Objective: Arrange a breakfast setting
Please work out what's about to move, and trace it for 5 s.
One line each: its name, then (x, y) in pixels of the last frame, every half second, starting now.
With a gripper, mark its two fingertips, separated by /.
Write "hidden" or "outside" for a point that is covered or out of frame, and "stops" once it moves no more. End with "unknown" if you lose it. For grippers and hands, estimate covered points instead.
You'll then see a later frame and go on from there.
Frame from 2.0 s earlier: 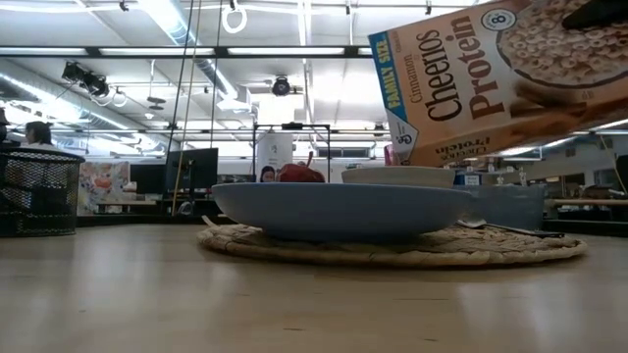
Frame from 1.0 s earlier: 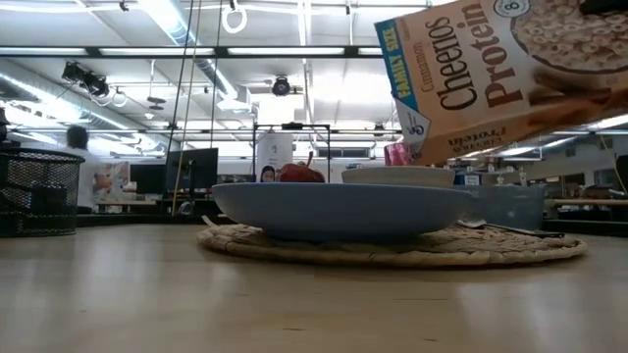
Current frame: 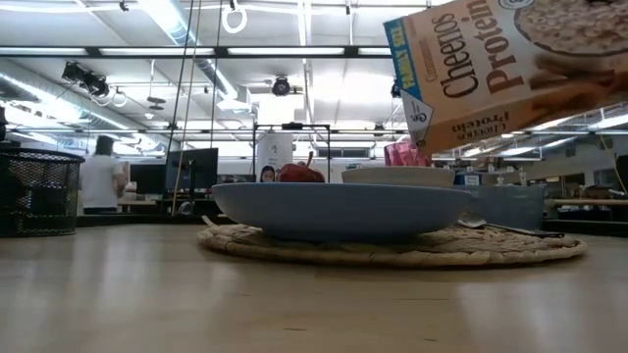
orange Cheerios Protein cereal box: (526, 62) (520, 76) (514, 88) (511, 82) (520, 75) (524, 77) (526, 68) (523, 48) (521, 24) (515, 2) hidden
robot's right gripper: outside/(568, 32) (571, 8)/(559, 39) (557, 38)/(546, 64) (556, 29)/(543, 57) (570, 13)/(555, 44) (572, 14)/(559, 44) (588, 9)/(574, 42) outside/(570, 32) outside/(573, 17) outside outside

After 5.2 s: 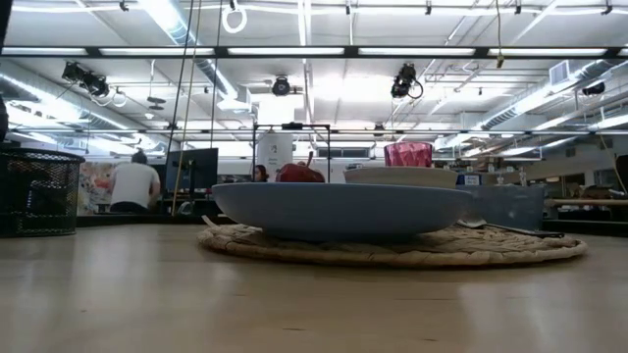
orange Cheerios Protein cereal box: hidden hidden hidden hidden hidden (432, 1) (427, 2) hidden hidden hidden (193, 135)
robot's left gripper: outside outside outside outside outside outside outside outside outside (232, 14)/(245, 5) (199, 108)/(216, 104)
robot's right gripper: outside outside outside outside outside outside outside outside outside outside outside/(433, 36)

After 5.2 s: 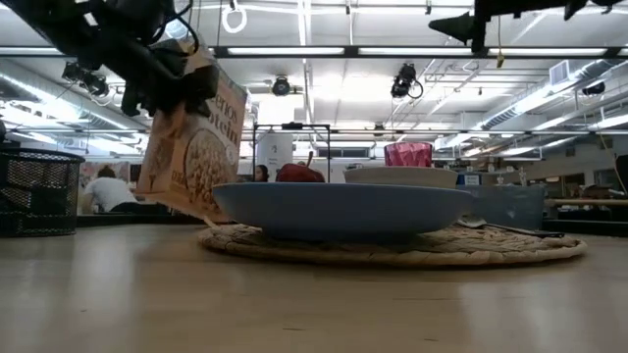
orange Cheerios Protein cereal box: (193, 135) (190, 138) (185, 141) (180, 142) stops
robot's left gripper: (194, 117)/(211, 113) (174, 133)/(195, 130) (165, 131)/(190, 129) (126, 113)/(144, 110) (121, 71)/(128, 46) (267, 48)/(278, 21) (309, 139)/(320, 130) (301, 160)/(306, 156) (302, 168)/(306, 165) (301, 168)/(303, 167) (295, 170)/(296, 170)
robot's right gripper: outside/(427, 25) outside/(404, 31) outside/(400, 26) outside/(399, 22) outside/(401, 32) outside/(401, 33) outside/(400, 27) outside/(400, 22) stops

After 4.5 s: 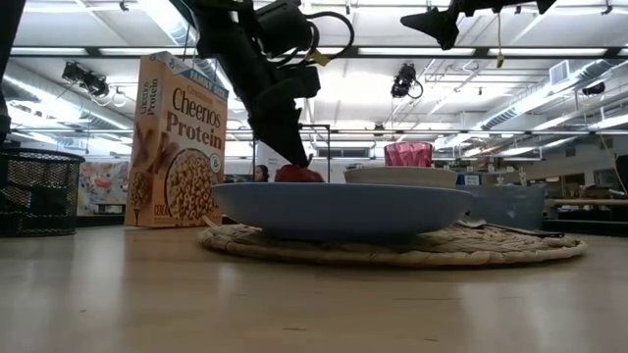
red apple: (299, 191) (296, 192) (298, 192) (307, 193) (317, 194) stops
robot's left gripper: (301, 168)/(303, 167) (295, 170)/(296, 170) (294, 171)/(295, 171) (307, 134)/(307, 133) (378, 103)/(381, 101) (383, 136)/(390, 130) (345, 150)/(350, 142) (335, 166)/(336, 160) (336, 168)/(337, 162) (347, 177)/(350, 170) (346, 177)/(349, 170)
robot's right gripper: outside/(399, 20) outside/(399, 20) outside/(399, 18) outside/(399, 17) outside/(424, 23) outside/(436, 30) outside/(436, 31) stops

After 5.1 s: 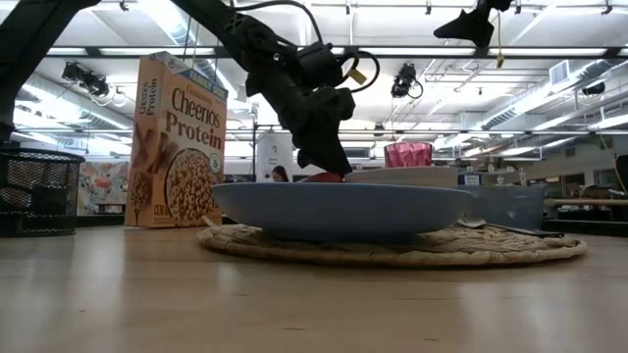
red apple: (319, 196) (299, 197) (290, 196) (288, 196) (266, 195) (245, 195) (236, 196) (246, 184) (288, 166) (312, 170) (321, 180)
robot's left gripper: (347, 176)/(349, 171) (327, 182)/(327, 182) (332, 165)/(333, 164) (329, 179)/(333, 170) (302, 191)/(305, 183) (295, 203)/(295, 199) (278, 206)/(280, 203) (280, 190)/(280, 190) (319, 140)/(319, 140) (332, 148)/(332, 147) (342, 158)/(342, 158)
robot's right gripper: outside/(432, 34) outside/(432, 34) outside/(432, 34) outside/(432, 34) outside/(432, 33) outside/(432, 33) outside/(432, 33) outside/(432, 33) outside/(431, 31) outside/(434, 28) outside/(438, 21)

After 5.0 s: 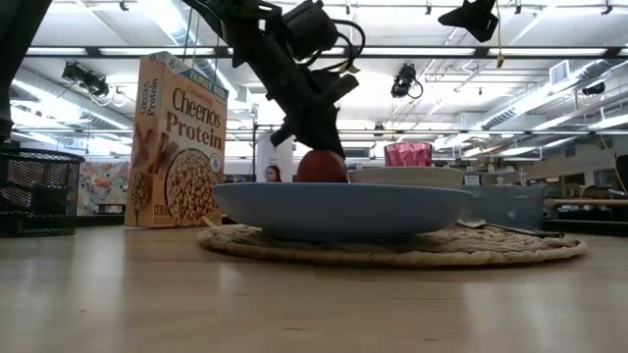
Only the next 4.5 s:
red apple: (321, 180) (310, 192) (300, 193) stops
robot's left gripper: (342, 158)/(342, 158) (333, 171)/(334, 171) (319, 170)/(326, 167) (315, 167)/(327, 161) (311, 159)/(323, 151) (311, 54)/(317, 41) outside outside outside outside
robot's right gripper: outside/(438, 21) outside/(438, 21) outside/(437, 20) outside/(438, 19) outside/(434, 11) outside outside outside (493, 29)/(491, 31) (510, 21)/(510, 22)

